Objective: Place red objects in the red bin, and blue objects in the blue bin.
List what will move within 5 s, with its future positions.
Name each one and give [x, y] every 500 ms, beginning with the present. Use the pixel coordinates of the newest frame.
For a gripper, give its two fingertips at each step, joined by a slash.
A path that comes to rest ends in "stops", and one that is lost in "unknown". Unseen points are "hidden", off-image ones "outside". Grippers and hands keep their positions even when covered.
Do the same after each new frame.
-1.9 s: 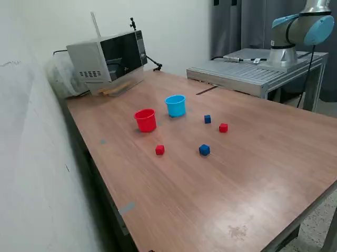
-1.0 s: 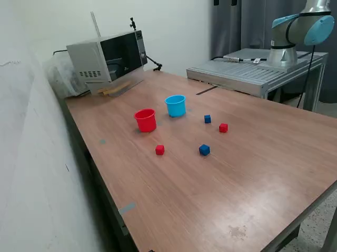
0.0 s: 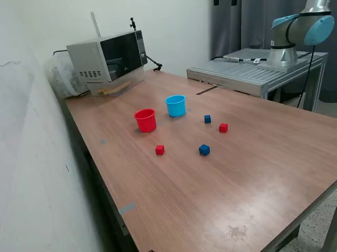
gripper: [216, 6]/[233, 6] [216, 6]/[233, 6] [216, 6]/[233, 6] [216, 5]/[233, 6] [216, 3]/[232, 4] [220, 3]/[239, 3] [242, 18]/[271, 17] [241, 70]/[271, 71] [241, 112]/[271, 114] [227, 130]/[250, 138] [208, 135]/[227, 145]

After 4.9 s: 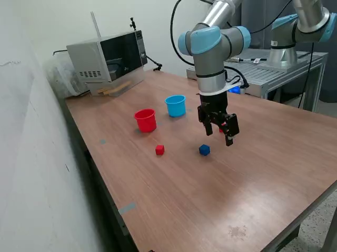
blue cube: [204, 150] [204, 150] [204, 150] [204, 150] [204, 150] [201, 148] [194, 135] [185, 108] [173, 93] [168, 86] [174, 93]
gripper: [211, 135]/[230, 145] [203, 138]/[222, 147] [202, 144]/[223, 152] [198, 145]/[219, 154] [200, 149]/[208, 153] [204, 153]/[204, 153] [195, 139]/[195, 139] [186, 109]/[186, 109] [170, 88]/[170, 88] [169, 88]/[169, 88] [175, 93]/[175, 93]

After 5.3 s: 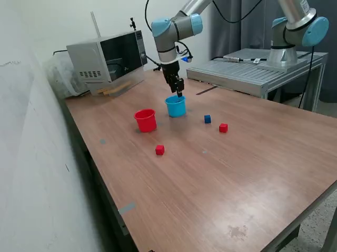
gripper: [178, 95]/[178, 95] [179, 91]/[191, 97] [197, 93]/[208, 99] [203, 90]/[207, 98] [210, 96]/[212, 106] [212, 105]/[215, 116] [211, 109]/[213, 120] [210, 113]/[213, 123] [208, 113]/[211, 123] [208, 117]/[208, 121] [208, 120]/[208, 120]

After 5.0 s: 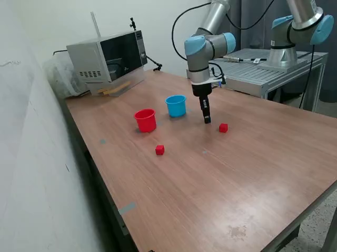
blue cube: [207, 119] [193, 107] [179, 95] [175, 92] hidden hidden hidden hidden hidden hidden hidden
gripper: [208, 120]/[208, 120] [201, 114]/[201, 114] [179, 96]/[179, 96] [172, 91]/[172, 91] [175, 92]/[175, 92] [176, 87]/[179, 95] [188, 91]/[202, 97] [206, 97]/[227, 99] [228, 108]/[253, 106] [232, 118]/[258, 116] [223, 120]/[246, 121]

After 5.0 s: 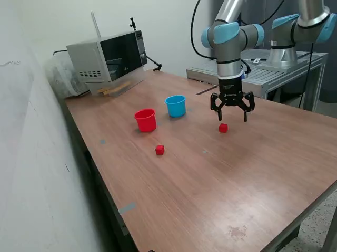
red cube: [223, 128] [223, 128] [223, 128] [223, 128] [223, 128] [222, 128] [197, 116] [165, 103] [147, 98] [143, 103] [142, 107]
gripper: [223, 120]/[246, 121] [219, 119]/[241, 121] [216, 121]/[238, 123] [215, 123]/[236, 126] [226, 129]/[226, 129] [225, 128]/[225, 128] [203, 118]/[203, 118] [163, 100]/[163, 100] [147, 99]/[147, 99] [143, 104]/[143, 104] [143, 108]/[143, 108]

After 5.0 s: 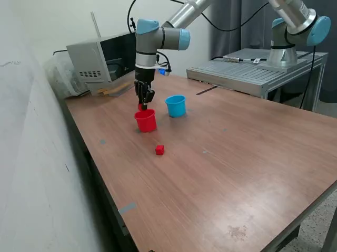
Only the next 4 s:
gripper: [143, 108]/[143, 108] [139, 100]/[148, 110] [149, 107]/[161, 117] [165, 119]/[188, 124] [173, 129]/[198, 127] [159, 132]/[184, 131] [152, 140]/[176, 140] [152, 145]/[176, 145] [153, 147]/[177, 147]

